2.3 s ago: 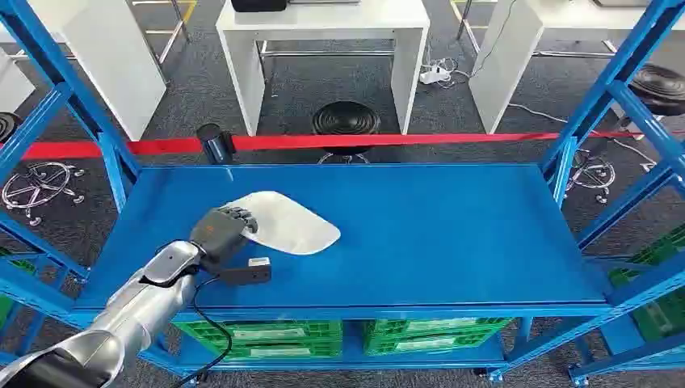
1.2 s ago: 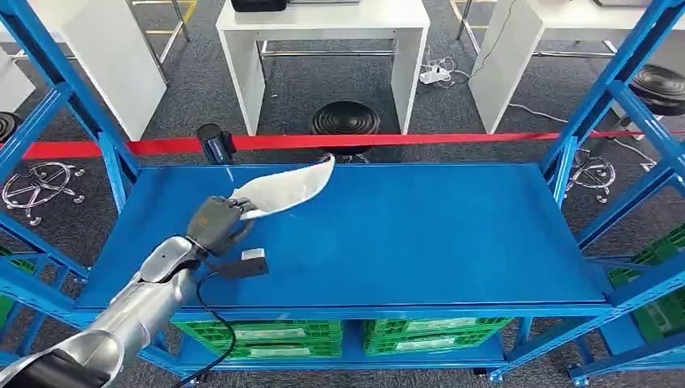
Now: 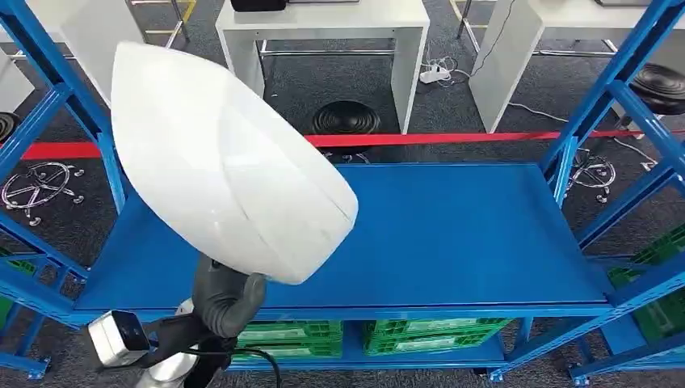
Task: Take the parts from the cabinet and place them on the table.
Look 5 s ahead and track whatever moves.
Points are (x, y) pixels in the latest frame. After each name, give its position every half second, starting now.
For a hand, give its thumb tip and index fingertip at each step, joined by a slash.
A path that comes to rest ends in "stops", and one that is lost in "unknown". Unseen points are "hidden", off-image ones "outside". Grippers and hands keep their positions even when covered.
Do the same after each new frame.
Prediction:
white mirror cover: (226, 167) (243, 180) (255, 188) (272, 193) (289, 199) (308, 199) (330, 189) (341, 186) (341, 188) (345, 185) (353, 180)
left robot hand: (258, 275)/(246, 247) (268, 286)/(257, 257) (274, 295)/(266, 264) (282, 300)/(275, 268) (289, 302)/(281, 271) (300, 302)/(293, 270) (312, 291)/(306, 260) (320, 284)/(316, 255) (319, 285)/(316, 255) (322, 284)/(319, 254) (327, 283)/(325, 251)

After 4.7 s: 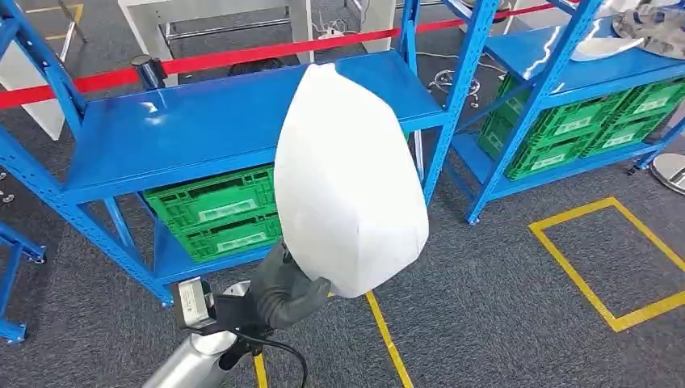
white mirror cover: (349, 182) (356, 178) (339, 195) (309, 190) (305, 196) (312, 195) (319, 196) (321, 199) (322, 195) (322, 195) (322, 189)
left robot hand: (325, 282)/(322, 252) (329, 283)/(326, 251) (314, 295)/(309, 264) (296, 294)/(285, 264) (292, 299)/(282, 269) (296, 300)/(287, 270) (300, 301)/(292, 271) (301, 304)/(293, 272) (301, 302)/(293, 270) stops

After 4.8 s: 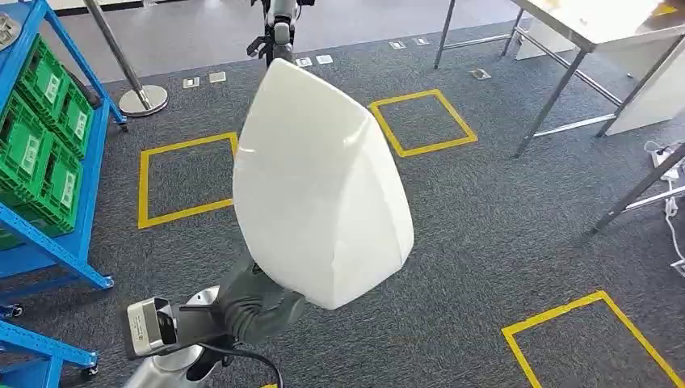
white mirror cover: (320, 188) (324, 192) (329, 195) (333, 198) (340, 205) (352, 210) (361, 218) (366, 221) (372, 226) stops
left robot hand: (300, 296)/(291, 265) (302, 299)/(294, 267) (304, 302)/(297, 269) (306, 305)/(300, 271) (306, 304)/(302, 271) (312, 308)/(308, 273) (317, 313)/(314, 275) (320, 315)/(316, 275) (323, 318)/(319, 276) stops

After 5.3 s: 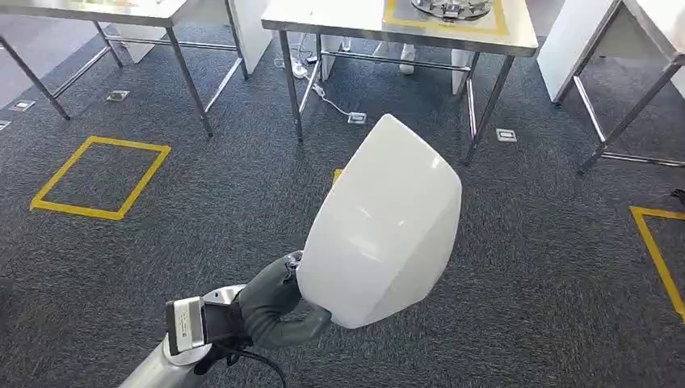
white mirror cover: (380, 224) (379, 225) (378, 227) (375, 227) (375, 227) (377, 226) (380, 224) (384, 227) (385, 228) (395, 224) (402, 220)
left robot hand: (327, 313)/(324, 272) (326, 314)/(323, 273) (325, 315)/(322, 274) (323, 314)/(320, 273) (323, 314)/(320, 273) (324, 313)/(321, 273) (325, 311)/(323, 270) (325, 312)/(325, 270) (326, 312)/(326, 269) (331, 309)/(331, 265) (335, 307)/(336, 262)

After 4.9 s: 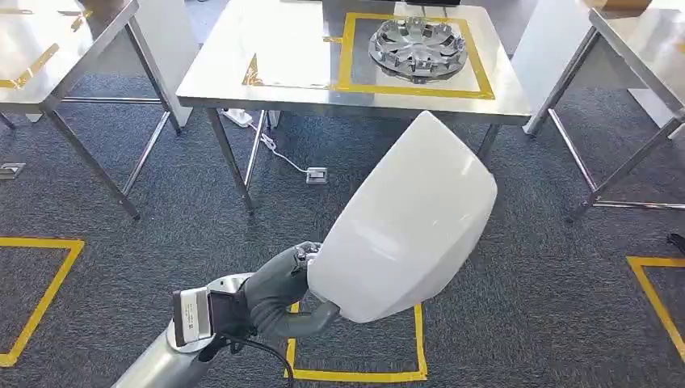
white mirror cover: (401, 221) (406, 217) (409, 214) (405, 218) (402, 218) (397, 217) (390, 217) (383, 224) (377, 227) (371, 229) (367, 232)
left robot hand: (335, 308)/(335, 263) (337, 304)/(338, 259) (338, 301)/(340, 257) (337, 303)/(338, 260) (336, 304)/(336, 260) (333, 303)/(333, 259) (328, 301)/(328, 258) (323, 306)/(322, 263) (320, 309)/(318, 267) (317, 311)/(314, 269) (314, 314)/(310, 272)

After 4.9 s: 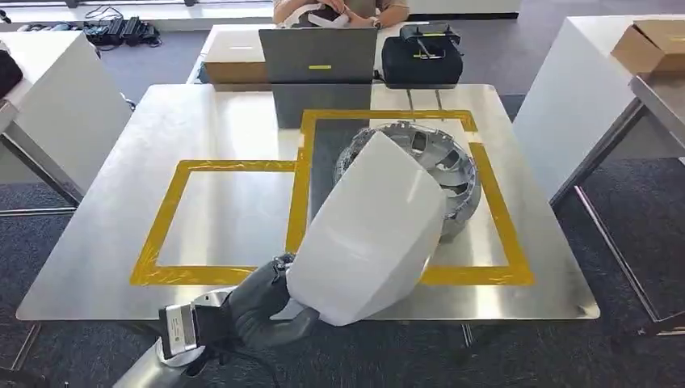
white mirror cover: (367, 230) (365, 239) (366, 241) (342, 222) (294, 209) (246, 197) (222, 193) (226, 204) stops
left robot hand: (315, 313)/(310, 271) (312, 319)/(309, 277) (303, 300)/(310, 275) (289, 266)/(302, 251) (253, 248)/(262, 232) (218, 230)/(222, 214) (199, 226)/(201, 209) (195, 226)/(209, 201) (197, 220)/(191, 174) (163, 210)/(172, 166) (135, 205)/(157, 165)

